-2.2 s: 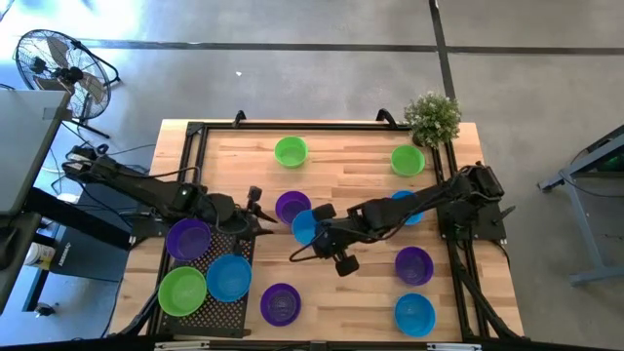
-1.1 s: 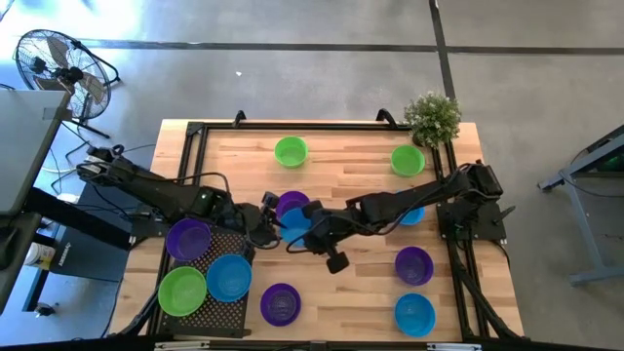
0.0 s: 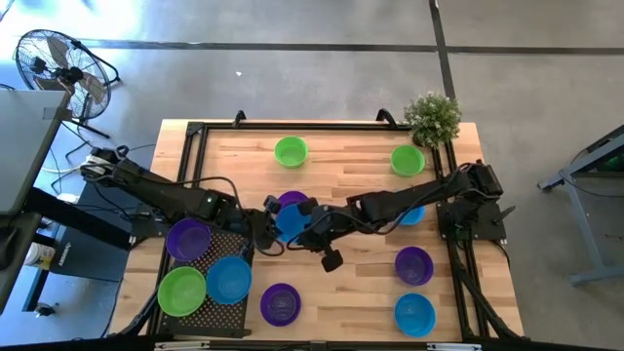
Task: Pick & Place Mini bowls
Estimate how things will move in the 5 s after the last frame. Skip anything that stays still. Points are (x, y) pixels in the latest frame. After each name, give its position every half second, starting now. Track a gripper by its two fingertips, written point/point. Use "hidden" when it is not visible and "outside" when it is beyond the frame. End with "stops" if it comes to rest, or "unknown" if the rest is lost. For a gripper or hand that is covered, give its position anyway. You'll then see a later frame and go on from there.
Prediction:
small blue bowl: (293, 223) (291, 210) (286, 209) (260, 219) (237, 246) (231, 259) (229, 268) stops
robot's left gripper: (283, 232)/(282, 234) (284, 227)/(284, 227) (279, 223)/(279, 223) (251, 236)/(251, 236) (224, 271)/(224, 271) (218, 291)/(218, 291) (217, 291)/(217, 291) (219, 290)/(218, 292) (219, 287)/(216, 294) (218, 283)/(215, 290) (220, 280)/(217, 289)
robot's right gripper: (299, 245)/(299, 244) (315, 250)/(311, 240) (344, 232)/(343, 229) (352, 223)/(352, 223) stops

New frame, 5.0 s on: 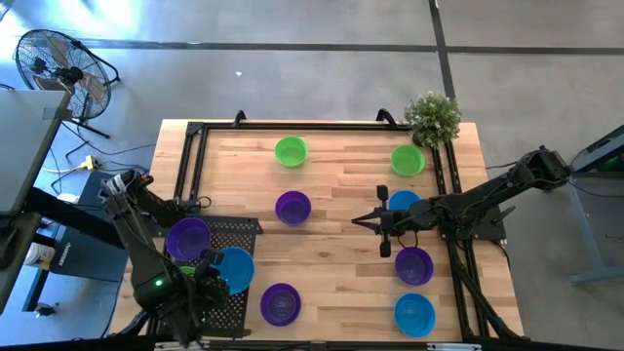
robot's left gripper: (220, 280)/(217, 289) (220, 271)/(214, 283) (238, 266)/(237, 267) (234, 265)/(234, 265) (228, 264)/(228, 264) (225, 263)/(225, 263) (226, 262)/(225, 262) (232, 257)/(232, 257) (278, 213)/(278, 213) (296, 212)/(295, 215) (303, 216)/(301, 225)

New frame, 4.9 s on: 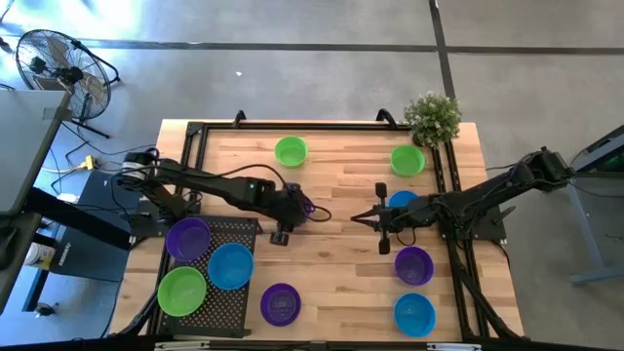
small purple bowl: (293, 208) (293, 208) (293, 208) hidden hidden hidden hidden (245, 194) (222, 229) (202, 234) (194, 231)
robot's left gripper: (302, 216)/(300, 224) (309, 214)/(308, 222) (308, 209)/(308, 221) (305, 213)/(305, 224) (305, 215)/(305, 219) (306, 209)/(306, 209) (284, 199)/(284, 199) (245, 210)/(245, 210) (217, 252)/(217, 252) (195, 260)/(195, 260) (188, 252)/(188, 252)

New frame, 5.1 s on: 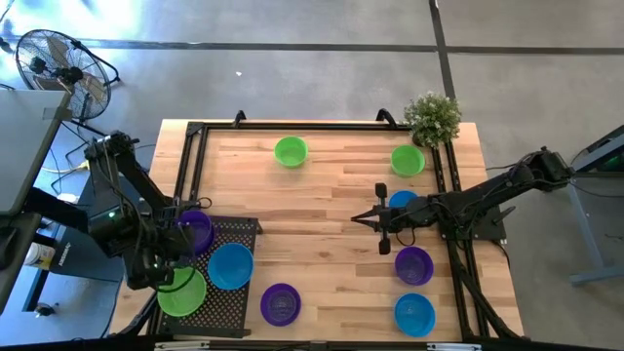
robot's left gripper: (188, 252)/(188, 252) (189, 248)/(188, 254) (189, 249)/(188, 258) (187, 252)/(186, 253) (188, 254)/(188, 256) (188, 253)/(187, 263) (188, 261)/(187, 266) (190, 257)/(189, 263) (207, 246)/(206, 250) (234, 229)/(234, 229) (275, 205)/(275, 205)

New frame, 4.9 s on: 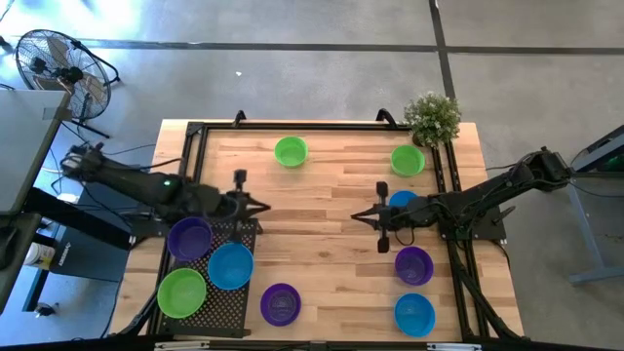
small green bowl: (408, 161) (408, 161) (408, 161) (408, 161) (408, 161) (408, 161) (408, 161) (408, 161) (384, 165) (331, 189) (308, 198)
robot's left gripper: (271, 208)/(271, 208) (274, 180)/(274, 180) (253, 163)/(253, 163) (249, 171)/(249, 171) (249, 176)/(249, 176) stops
robot's right gripper: (351, 217)/(351, 217) (362, 200)/(362, 200) (382, 203)/(385, 197) (387, 208)/(392, 201) (400, 198)/(407, 192) (392, 172)/(399, 165) (388, 170)/(394, 166) (393, 171)/(394, 171) (372, 176)/(372, 175) (327, 205)/(327, 205) (309, 216)/(309, 216)

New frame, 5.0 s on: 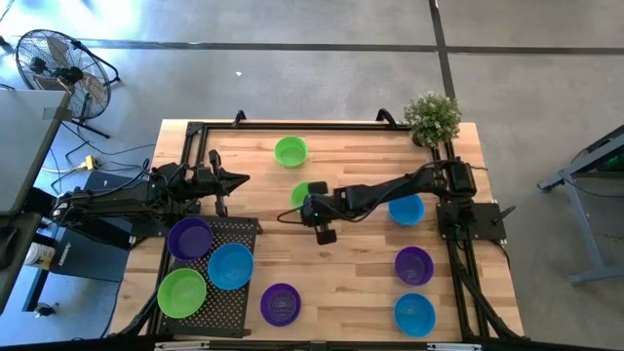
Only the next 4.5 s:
robot's left gripper: (250, 178)/(250, 178) (250, 179)/(250, 179) (251, 179)/(251, 179) (270, 180)/(270, 180) (290, 180)/(290, 181) (297, 200)/(295, 208) (305, 206)/(302, 218) (308, 202)/(306, 214) (306, 205)/(305, 215) (307, 206)/(307, 206)
robot's right gripper: (309, 216)/(309, 216) (305, 216)/(304, 212) (311, 211)/(310, 209) (321, 196)/(321, 196) (346, 185)/(346, 185) stops

